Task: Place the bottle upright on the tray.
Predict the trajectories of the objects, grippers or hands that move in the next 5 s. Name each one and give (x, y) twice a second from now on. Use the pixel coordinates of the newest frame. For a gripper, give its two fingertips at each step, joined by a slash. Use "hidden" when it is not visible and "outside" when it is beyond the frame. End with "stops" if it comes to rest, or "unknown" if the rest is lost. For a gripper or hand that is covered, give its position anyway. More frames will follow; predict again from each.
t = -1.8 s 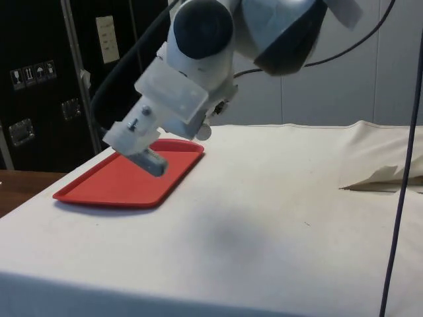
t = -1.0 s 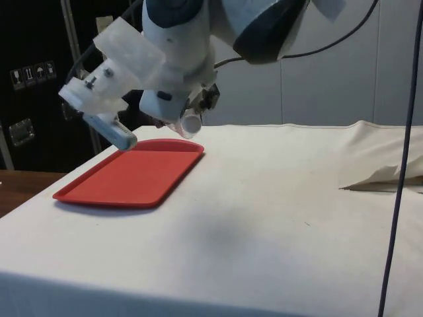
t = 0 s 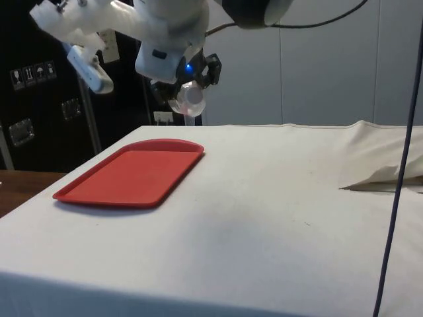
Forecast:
clear plastic bottle: (187, 100) (190, 97) (193, 98) (196, 101) (196, 96) (197, 90) (196, 88) (193, 88) (189, 90) (183, 91) (176, 91)
black two-finger gripper: (178, 105)/(198, 98) (180, 102)/(201, 96) (183, 102)/(203, 96) (185, 103)/(205, 98) (185, 96)/(205, 92) (186, 89)/(206, 86) (184, 85)/(205, 82) (181, 84)/(202, 82) (176, 84)/(198, 82) (170, 83)/(192, 83) (163, 82)/(184, 83)

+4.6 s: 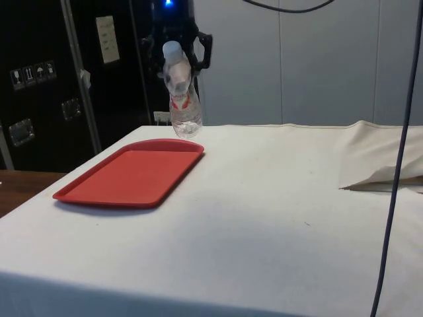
clear plastic bottle: (182, 91) (174, 91) (167, 91) (159, 90) (153, 85) (148, 74) (145, 70) (143, 73) (138, 79) (132, 87) (127, 95)
black two-finger gripper: (169, 83)/(190, 83) (161, 81)/(182, 83) (154, 80)/(174, 83) (146, 78)/(166, 83) (141, 71)/(159, 77) (137, 60)/(153, 66) (135, 57)/(150, 63) (133, 59)/(147, 65) (129, 65)/(142, 71) (125, 73)/(135, 79) (121, 80)/(129, 86)

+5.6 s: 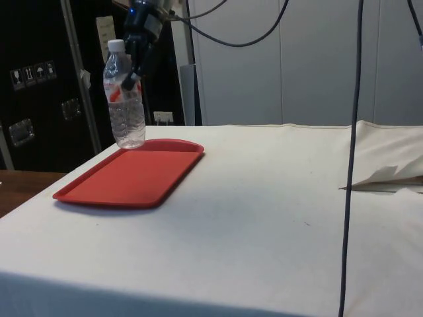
clear plastic bottle: (124, 96) (125, 99) (126, 102) (128, 106) (129, 113) (130, 120) (132, 127) (132, 128) (132, 129) stops
black two-finger gripper: (119, 82)/(126, 87) (120, 85)/(127, 90) (122, 88)/(128, 94) (124, 93)/(130, 98) (125, 99)/(131, 105) (125, 106)/(132, 112) (127, 113)/(133, 118) (128, 114)/(133, 120) (128, 115)/(134, 120) stops

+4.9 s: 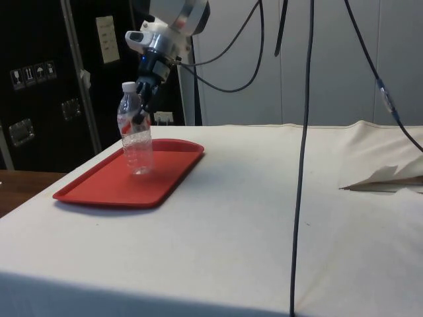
black two-finger gripper: (130, 116)/(137, 122) (130, 118)/(136, 122) (128, 119)/(135, 124) (126, 118)/(135, 124) (123, 113)/(141, 123) (122, 112)/(142, 123) (123, 111)/(143, 123) (127, 106)/(148, 119) (130, 100)/(151, 111) (134, 94)/(157, 101) (138, 87)/(160, 90)

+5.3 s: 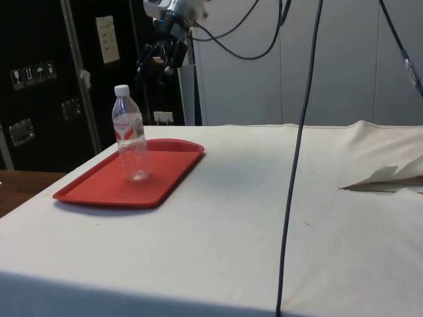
black two-finger gripper: (139, 81)/(161, 83) (139, 71)/(165, 73) (139, 63)/(167, 64) (138, 57)/(169, 59) (138, 54)/(170, 58) (137, 52)/(171, 57) (137, 48)/(174, 53) (138, 43)/(176, 47) (141, 38)/(181, 41) (145, 32)/(187, 34) (151, 26)/(195, 29)

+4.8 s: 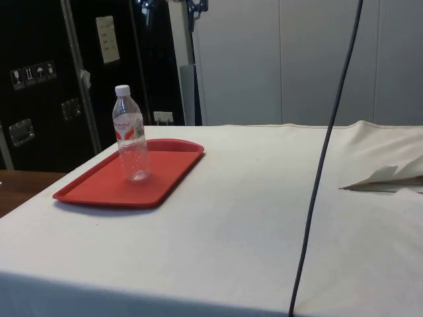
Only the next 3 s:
black two-finger gripper: (148, 28)/(192, 31) (155, 23)/(200, 26) (162, 18)/(207, 20) (163, 17)/(208, 19) stops

